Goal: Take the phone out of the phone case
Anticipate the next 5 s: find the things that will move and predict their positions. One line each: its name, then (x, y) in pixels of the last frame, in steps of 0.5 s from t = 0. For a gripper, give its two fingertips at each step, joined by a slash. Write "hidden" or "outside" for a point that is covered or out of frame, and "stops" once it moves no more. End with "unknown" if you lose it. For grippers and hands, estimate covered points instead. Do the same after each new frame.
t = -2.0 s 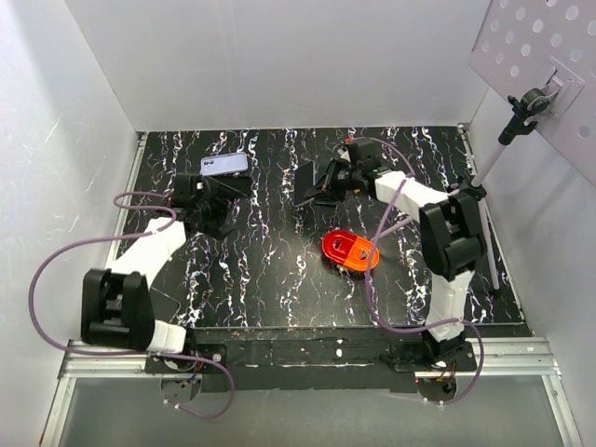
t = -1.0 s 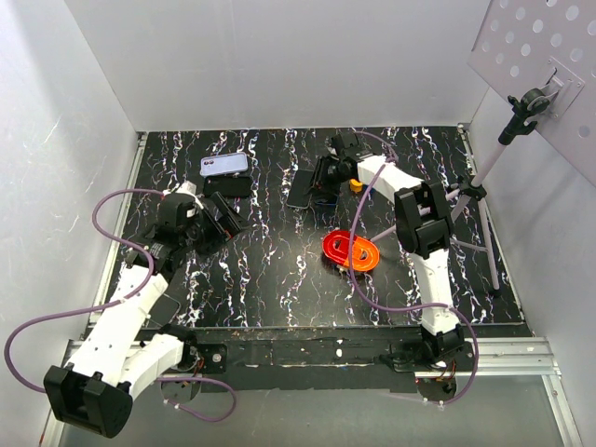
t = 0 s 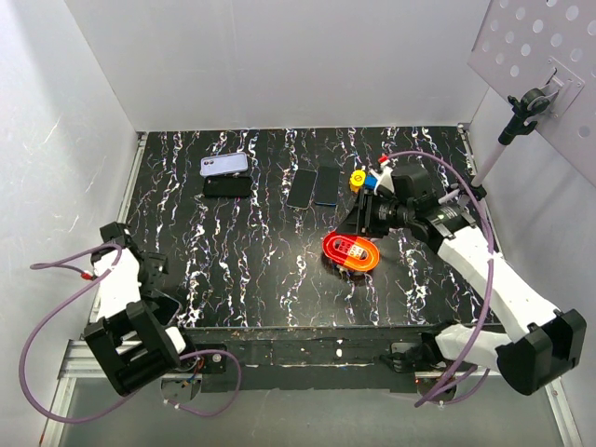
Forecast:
black phone: (153, 302) (153, 302) (153, 302) (156, 290) (164, 268) (165, 266) (169, 266) (244, 235) (297, 238) (310, 243) (322, 234)
clear phone case: (153, 302) (153, 302) (153, 302) (156, 290) (164, 268) (165, 266) (169, 266) (244, 235) (297, 238) (310, 243) (322, 234)
robot's left gripper: (156, 307)/(165, 274) (141, 317)/(148, 285) (145, 319)/(151, 287) (156, 307)/(159, 275) (165, 284)/(169, 254) (165, 283)/(170, 255) (166, 280)/(173, 258) (239, 240)/(257, 226) (293, 245)/(315, 235) (301, 251)/(323, 241) (302, 249)/(324, 238)
robot's right gripper: (337, 229)/(346, 231) (343, 228)/(352, 229) (346, 232)/(354, 233) (345, 231)/(353, 232) (343, 231)/(351, 233) (349, 236)/(357, 237) (349, 235)/(357, 236) (335, 247)/(343, 248) (312, 260)/(320, 260) (319, 255)/(328, 255) (310, 260)/(311, 260)

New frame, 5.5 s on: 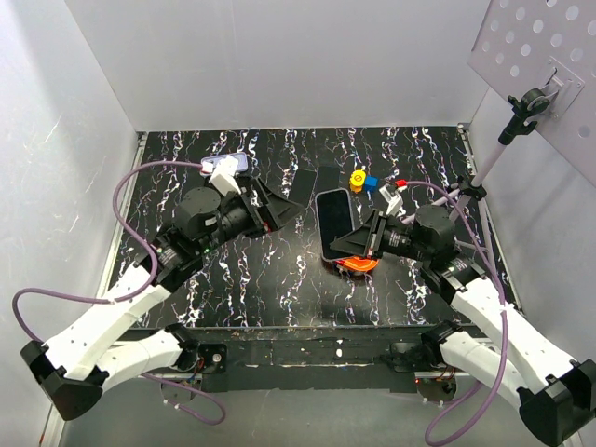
black phone: (335, 224) (331, 222) (323, 219) (316, 217) (315, 218) (308, 218) (306, 212) (299, 212) (298, 211) (296, 211) (294, 205)
clear phone case: (335, 224) (331, 222) (323, 219) (316, 217) (315, 218) (308, 218) (306, 212) (299, 212) (298, 211) (296, 211) (294, 205)
robot's left gripper: (282, 216)/(305, 207) (333, 214)/(336, 212) (324, 205)/(325, 205) (323, 209)/(324, 209) (323, 210)/(323, 209) (319, 212)/(318, 212) (322, 203)/(321, 202) (310, 204)/(310, 203) (310, 199)/(309, 198) (308, 202)/(308, 201) (308, 196)/(307, 195)
robot's right gripper: (331, 245)/(332, 245) (328, 244)/(328, 244) (332, 260)/(332, 257) (326, 264)/(326, 261) (317, 267)/(317, 267) (305, 274)/(305, 273) (305, 230)/(305, 230) (309, 259)/(319, 249) (295, 262)/(295, 256) (293, 260)/(293, 258) (288, 253)/(288, 250)

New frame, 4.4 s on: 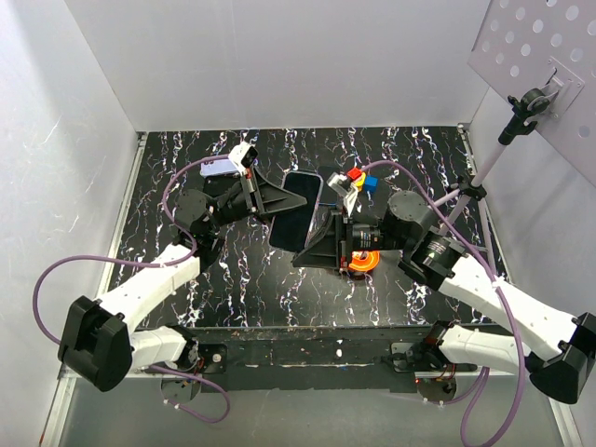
black phone: (296, 211) (293, 207) (295, 196) (294, 197) (296, 201) (280, 196) (281, 197) (282, 199) (281, 198) (281, 192) (289, 189)
clear phone case: (296, 211) (293, 207) (295, 196) (294, 197) (296, 201) (280, 196) (281, 197) (282, 199) (281, 198) (281, 192) (289, 189)
robot's left gripper: (308, 201)/(307, 199) (308, 199)/(307, 197) (309, 188)/(308, 186) (308, 187)/(306, 186) (308, 187)/(306, 185) (288, 180)/(286, 178) (289, 181)/(288, 180) (290, 184)/(289, 183) (289, 183)/(288, 182) (288, 177)/(287, 175) (292, 177)/(291, 175)
robot's right gripper: (293, 260)/(293, 258) (289, 255)/(289, 252) (290, 242)/(292, 239) (293, 241)/(294, 238) (305, 247)/(312, 245) (312, 245)/(317, 241) (307, 218)/(312, 215) (306, 228)/(308, 228) (300, 229)/(302, 229) (289, 230)/(292, 230) (297, 224)/(301, 226)

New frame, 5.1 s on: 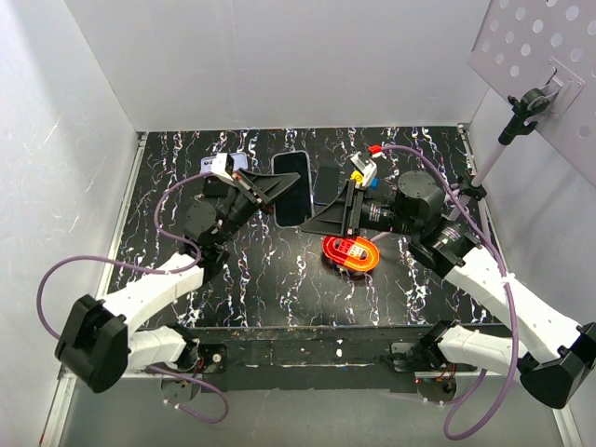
black phone: (292, 189) (296, 195) (292, 192) (302, 184) (314, 179) (315, 185) (314, 190) (313, 199) (307, 197) (322, 209) (320, 216)
clear phone case: (292, 189) (296, 195) (292, 192) (302, 184) (314, 179) (314, 185) (311, 187) (295, 188) (242, 201) (219, 217) (221, 205)
robot's left gripper: (301, 177)/(300, 175) (306, 183)/(305, 181) (302, 180)/(301, 179) (300, 214)/(304, 215) (307, 222)/(310, 224) (311, 223)/(312, 224) (304, 230)/(305, 234) (289, 226)/(291, 229) (255, 230)/(258, 228) (236, 225)/(237, 222) (244, 213)/(244, 210)
robot's right gripper: (302, 224)/(305, 226) (303, 222)/(308, 224) (297, 211)/(298, 212) (315, 198)/(315, 198) (322, 200)/(322, 200) (323, 206)/(323, 206) (323, 213)/(323, 213) (325, 219)/(325, 219) (314, 215)/(314, 215) (332, 229)/(332, 229) (329, 236)/(329, 236)

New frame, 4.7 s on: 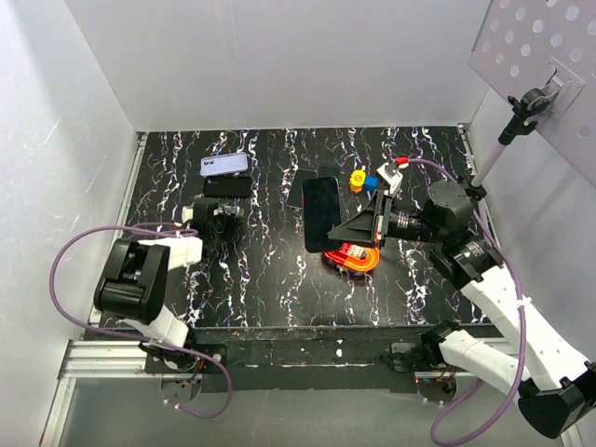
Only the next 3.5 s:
black phone: (322, 214) (318, 218) (299, 198) (284, 191) (270, 192) (272, 196) stops
robot's left gripper: (241, 220)/(241, 217) (246, 212)/(245, 202) (242, 234)/(249, 204) (218, 224)/(240, 204) (218, 227)/(241, 209) (219, 228)/(242, 210) (220, 228)/(244, 212) (218, 222)/(245, 210)
robot's right gripper: (330, 234)/(330, 234) (325, 236)/(325, 236) (303, 208)/(303, 208) (277, 198)/(277, 198) (271, 201)/(271, 201) (278, 203)/(283, 207) (298, 204)/(310, 208) (363, 243)/(385, 241)

